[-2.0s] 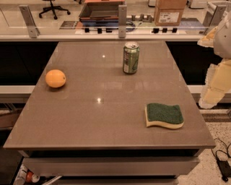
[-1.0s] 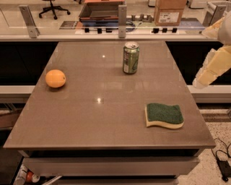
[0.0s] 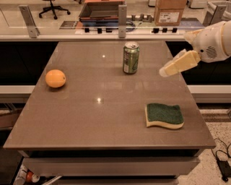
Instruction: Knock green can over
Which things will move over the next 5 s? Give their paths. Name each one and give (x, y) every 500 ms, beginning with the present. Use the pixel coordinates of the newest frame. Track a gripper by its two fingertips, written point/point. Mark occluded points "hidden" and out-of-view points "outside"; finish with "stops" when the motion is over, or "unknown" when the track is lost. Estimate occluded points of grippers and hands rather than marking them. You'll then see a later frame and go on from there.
robot gripper: (162, 73)/(184, 35) (152, 72)/(179, 38) (149, 69)/(177, 37) (144, 66)/(170, 38) (136, 65)/(163, 41) (130, 65)/(156, 44) (124, 65)/(151, 43) (123, 58)/(139, 44) (123, 55)/(135, 44) (122, 55)/(134, 44) (122, 53)/(133, 43)

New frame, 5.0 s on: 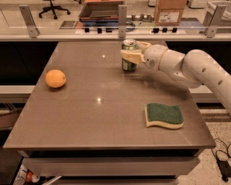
green soda can: (130, 55) (135, 49) (141, 44) (146, 47) (148, 52) (146, 59) (143, 64) (139, 68) (138, 69) stops
robot gripper: (122, 53)/(133, 43) (126, 47)/(138, 36) (132, 43)/(141, 31) (136, 47)/(145, 33) (137, 54)/(144, 39) (136, 62)/(142, 47) (133, 69)/(138, 53) (127, 73)/(132, 58) (125, 74)/(131, 59) (124, 74)/(130, 59) (124, 79)/(133, 55)

